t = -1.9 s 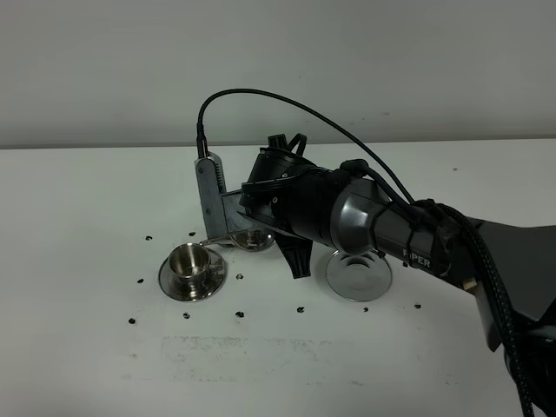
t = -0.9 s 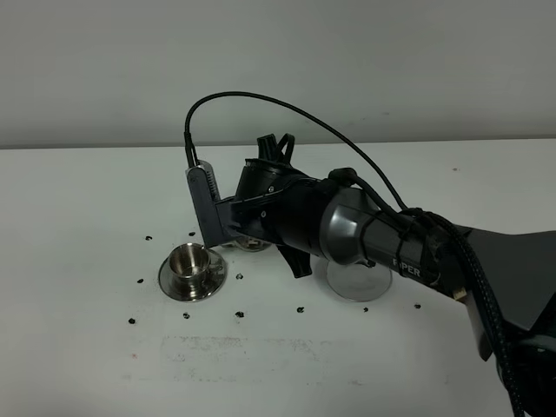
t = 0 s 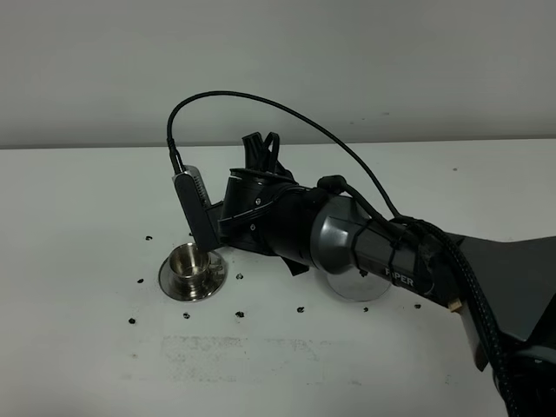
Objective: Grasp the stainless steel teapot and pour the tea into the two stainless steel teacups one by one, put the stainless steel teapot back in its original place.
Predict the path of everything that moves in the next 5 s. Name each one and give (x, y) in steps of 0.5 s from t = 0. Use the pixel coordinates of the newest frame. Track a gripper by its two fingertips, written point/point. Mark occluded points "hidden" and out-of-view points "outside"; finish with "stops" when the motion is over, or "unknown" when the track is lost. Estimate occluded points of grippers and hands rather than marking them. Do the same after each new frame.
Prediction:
stainless steel teapot: (252, 217) (251, 216) (250, 214) (249, 213) (248, 211) (247, 210) stops
black robot gripper: (286, 210)/(282, 199) (285, 208)/(281, 196) (284, 205)/(280, 194) (282, 202)/(279, 191) (281, 199)/(277, 188) (280, 197)/(276, 186) (279, 196)/(275, 185) (278, 195)/(274, 183) (277, 193)/(273, 182) stops

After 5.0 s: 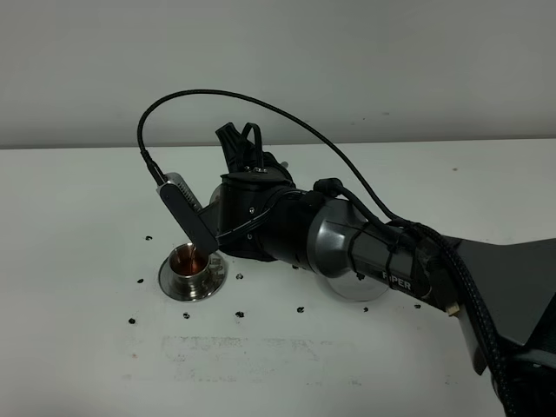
stainless steel teapot: (244, 207) (244, 206) (243, 206) (243, 205) (242, 205) (242, 204) (242, 209) (242, 214) (235, 246) (226, 285) (251, 295)
black robot gripper: (275, 190)/(271, 179) (274, 189)/(270, 178) (273, 188)/(269, 177) (272, 187)/(268, 175) (271, 186)/(267, 174) (270, 186)/(267, 174) (275, 202)/(272, 191) (279, 219)/(277, 208) (271, 260)/(273, 250) (259, 307)/(267, 299) (281, 320)/(290, 312)

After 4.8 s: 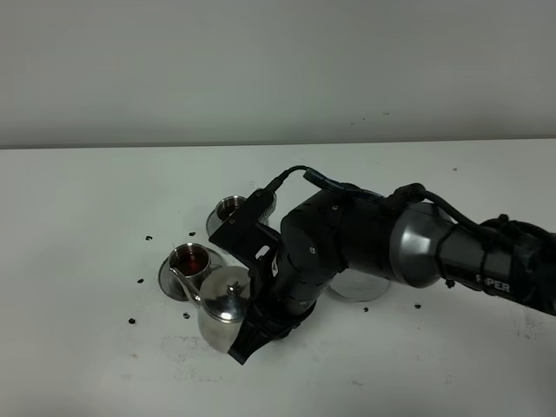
stainless steel teapot: (228, 307) (286, 278) (343, 250) (363, 245) (359, 254) stops
black robot gripper: (259, 330)/(268, 322) (315, 304)/(324, 296) (372, 277)/(380, 270) (390, 272)/(398, 265) (383, 282)/(392, 275) (378, 282)/(400, 273) (403, 267)/(434, 261) (465, 258)/(507, 255) outside outside outside

